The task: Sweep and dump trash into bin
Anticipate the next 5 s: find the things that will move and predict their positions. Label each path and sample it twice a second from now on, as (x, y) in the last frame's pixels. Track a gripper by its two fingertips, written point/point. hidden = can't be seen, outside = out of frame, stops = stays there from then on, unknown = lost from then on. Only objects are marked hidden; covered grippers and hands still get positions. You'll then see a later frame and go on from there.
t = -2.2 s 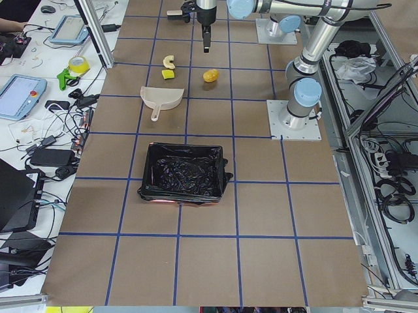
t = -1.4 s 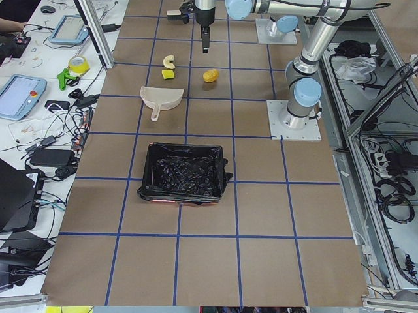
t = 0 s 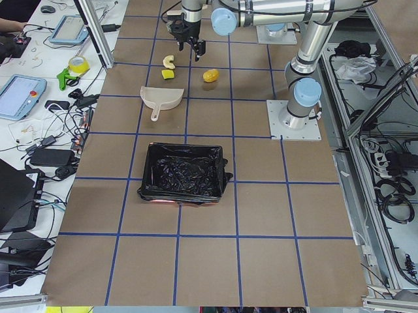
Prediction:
beige hand brush: (184, 14) (184, 14) (184, 13) (181, 11) (178, 11) (175, 23) (173, 33) (172, 39) (172, 45) stops
robot's left gripper: (196, 61)/(182, 52) (192, 71)/(174, 65) (184, 79)/(167, 73) (177, 93)/(159, 90) (166, 99)/(149, 97) (161, 106)/(143, 103) (161, 111)/(143, 108) (163, 114)/(145, 112) (162, 115)/(147, 113) (157, 112)/(151, 112) (157, 113)/(151, 112)
robot's right gripper: (199, 9)/(195, 1) (204, 13)/(200, 6) (203, 12)/(202, 9) (202, 9)/(201, 7) (199, 7)/(198, 5) (196, 22)/(196, 18) (194, 39)/(195, 35) (194, 52)/(195, 49) (194, 53)/(194, 50) (193, 47)/(193, 44) (197, 47)/(197, 43)

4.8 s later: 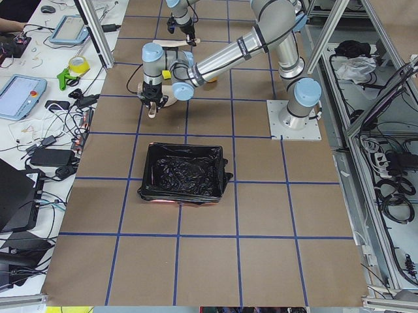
beige dustpan: (159, 97) (159, 97) (160, 96) (161, 96) (161, 96) (161, 96) (161, 96) (161, 95) (166, 95) (180, 96) (192, 96)
beige hand brush: (173, 45) (174, 51) (174, 57) (175, 63) (173, 71) (172, 78) (175, 69) (178, 61) (187, 54) (207, 51) (220, 51)
yellow sponge piece: (168, 74) (167, 76) (167, 77) (167, 78) (164, 88) (161, 96) (160, 96) (160, 96) (165, 97) (180, 97) (191, 97)
robot's left gripper: (157, 112)/(150, 111) (157, 113)/(151, 112) (158, 111)/(152, 110) (159, 111)/(152, 110) (158, 111)/(152, 110) (158, 111)/(152, 110) (158, 111)/(152, 110) (158, 110)/(152, 110) (162, 109)/(155, 108) (178, 110)/(171, 110) (194, 108)/(187, 108)
robot's right gripper: (194, 46)/(195, 42) (199, 48)/(199, 44) (201, 52)/(201, 49) (200, 63)/(200, 59) (195, 72)/(196, 69) (190, 81)/(191, 78) (187, 84)/(187, 82) (192, 69)/(192, 66) (209, 47)/(209, 44) (231, 45)/(231, 41) (246, 56)/(247, 53)

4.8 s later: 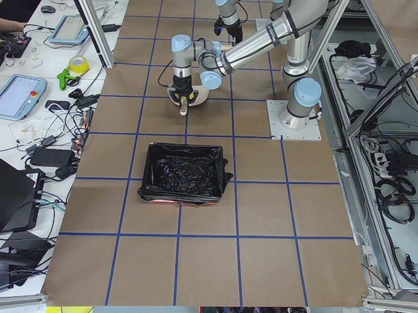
beige dustpan: (189, 96) (196, 95) (203, 94) (207, 95) (207, 95) (207, 95) (207, 95) (206, 94) (205, 93) (204, 90) (203, 86)
beige hand brush: (219, 50) (221, 54) (224, 58) (223, 64) (220, 72) (215, 79) (211, 81) (208, 68) (205, 55) (205, 44) (205, 34)
yellow sponge piece: (188, 97) (196, 96) (204, 95) (208, 96) (208, 96) (207, 96) (207, 96) (206, 96) (205, 95) (205, 92) (204, 89)
robot's left gripper: (188, 110)/(181, 109) (200, 107)/(194, 107) (203, 107)/(197, 106) (206, 108)/(200, 107) (206, 109)/(200, 108) (205, 109)/(199, 107) (205, 108)/(199, 107) (204, 108)/(198, 107) (203, 107)/(197, 106) (203, 104)/(197, 103) (202, 97)/(195, 96)
robot's right gripper: (240, 51)/(241, 48) (249, 61)/(251, 58) (250, 64)/(252, 61) (251, 66)/(253, 63) (247, 72)/(248, 69) (241, 83)/(242, 80) (238, 87)/(238, 84) (236, 81)/(236, 77) (232, 62)/(232, 59) (225, 32)/(225, 29) (222, 20)/(222, 17)

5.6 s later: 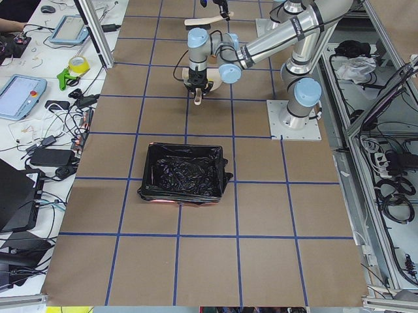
beige dustpan: (202, 82) (202, 87) (203, 91) (203, 95) stops
beige hand brush: (206, 22) (212, 28) (218, 34) (221, 41) (216, 49) (211, 57) (207, 66) (204, 75) (201, 78) (199, 66) (197, 54)
yellow sponge piece: (203, 85) (203, 89) (203, 94) (203, 97) stops
orange-yellow potato-shaped lump: hidden hidden hidden hidden hidden (207, 70) (209, 76) (212, 84) stops
robot's left gripper: (202, 98)/(196, 98) (201, 103)/(195, 102) (202, 107)/(196, 106) (201, 110)/(194, 109) stops
robot's right gripper: (228, 21)/(228, 17) (239, 28)/(240, 24) (243, 38)/(244, 34) (240, 46)/(241, 42) (237, 53)/(238, 50) (233, 63)/(234, 60) (231, 71)/(232, 68) (226, 81)/(227, 78) (224, 84)/(225, 81) (223, 79)/(224, 76) (222, 59)/(222, 56)

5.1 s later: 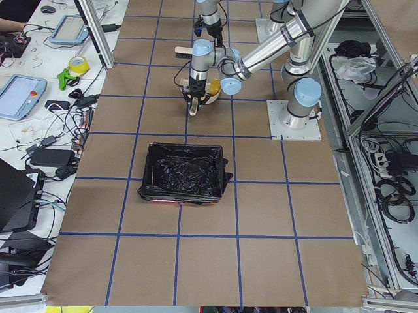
beige dustpan: (200, 94) (195, 87) (189, 80) (184, 80) (178, 88) (178, 103) (182, 122) (184, 141) (185, 158) (185, 172) (184, 172)
beige hand brush: (197, 53) (187, 35) (177, 17) (173, 9) (175, 10) (177, 11) (179, 13) stops
yellow sponge piece: (201, 97) (198, 88) (195, 80) hidden hidden hidden hidden hidden hidden (190, 172) (182, 170)
pale curved food piece: hidden hidden (175, 73) (171, 77) (165, 86) (164, 100) (167, 119) (168, 135) hidden hidden hidden
orange-yellow potato-shaped lump: (214, 87) (209, 79) (204, 70) (199, 70) (195, 75) (197, 89) (202, 109) (204, 129) (205, 148) (203, 162) (197, 160)
robot's left gripper: (197, 110)/(191, 109) (197, 104)/(191, 103) (194, 98)/(188, 98) (187, 96)/(181, 97) (184, 107)/(177, 108) (188, 129)/(181, 130) (190, 150)/(181, 150) (188, 170)/(179, 170) (181, 189)/(172, 187) (178, 202)/(169, 200) (173, 197)/(164, 196)
robot's right gripper: (221, 55)/(221, 51) (211, 26)/(211, 23) (198, 10)/(198, 7) (190, 6)/(190, 3) (192, 8)/(192, 6) (197, 12)/(197, 9) (198, 12)/(198, 10) (197, 12)/(197, 10) (196, 13)/(196, 9) (195, 13)/(195, 6) (189, 4)/outside

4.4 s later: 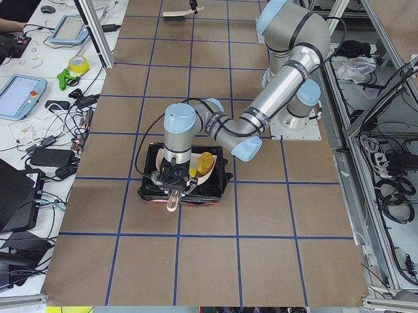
beige dustpan: (185, 171) (184, 172) (185, 173) (187, 174) (190, 175) (191, 175) (187, 174) (183, 172) (181, 171) (177, 171) (172, 167)
yellow sponge piece: (192, 172) (184, 170) (180, 169) (184, 170) (188, 170) (188, 170) (182, 167) (176, 163) (174, 163) hidden hidden
orange-yellow potato-shaped lump: (205, 163) (198, 161) (193, 159) (191, 159) stops
robot's left gripper: (180, 200)/(171, 198) (175, 201)/(165, 200) (170, 186)/(160, 185) (170, 186)/(161, 185) (174, 188)/(166, 187) (175, 188)/(166, 187) (165, 179)/(157, 178) (158, 174)/(150, 172) (157, 173)/(149, 171) (151, 169)/(143, 167) (147, 163)/(139, 161)
robot's right gripper: (195, 13)/(196, 7) (191, 7)/outside outside outside outside outside outside outside stops

